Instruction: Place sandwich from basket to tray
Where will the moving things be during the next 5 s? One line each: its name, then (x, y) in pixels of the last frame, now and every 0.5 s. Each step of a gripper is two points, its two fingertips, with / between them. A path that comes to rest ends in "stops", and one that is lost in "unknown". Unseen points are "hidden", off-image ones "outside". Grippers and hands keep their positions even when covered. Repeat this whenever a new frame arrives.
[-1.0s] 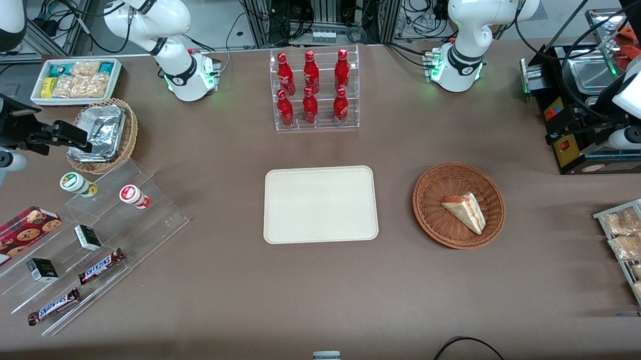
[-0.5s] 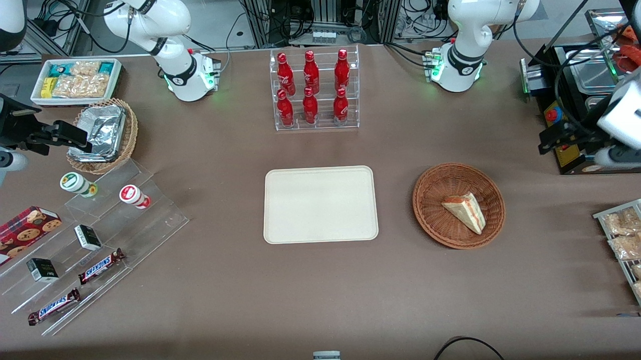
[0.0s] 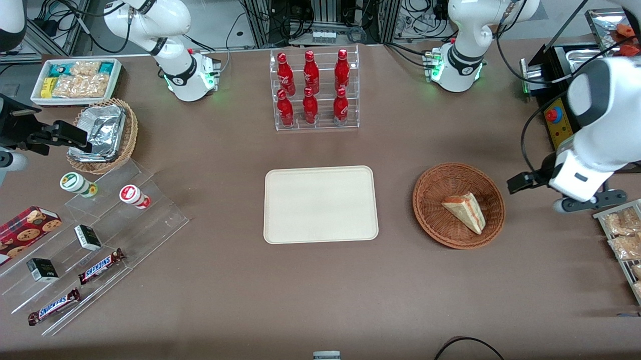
triangular sandwich: (466, 212) (466, 212) (466, 212) (466, 212) (468, 211) (457, 207) (388, 201) (333, 202) (319, 205) stops
gripper: (511, 191)/(544, 184) (482, 204)/(505, 187) (468, 206)/(486, 187) (461, 213)/(477, 195) (463, 212)/(470, 204) (461, 200)/(465, 197) (382, 184)/(387, 183) (327, 187)/(332, 187) (317, 195)/(322, 195) (308, 195)/(325, 195) (310, 199)/(341, 197)

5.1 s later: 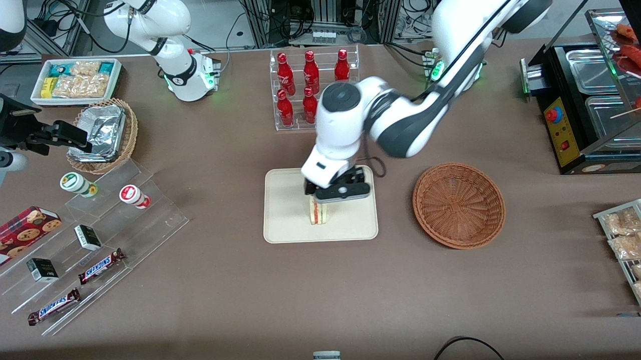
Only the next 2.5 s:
gripper: (318, 199)/(350, 195) (397, 206)/(431, 190) (451, 192)/(487, 178) (516, 169)/(556, 162) (536, 150)/(579, 147) (544, 149)/(587, 148)

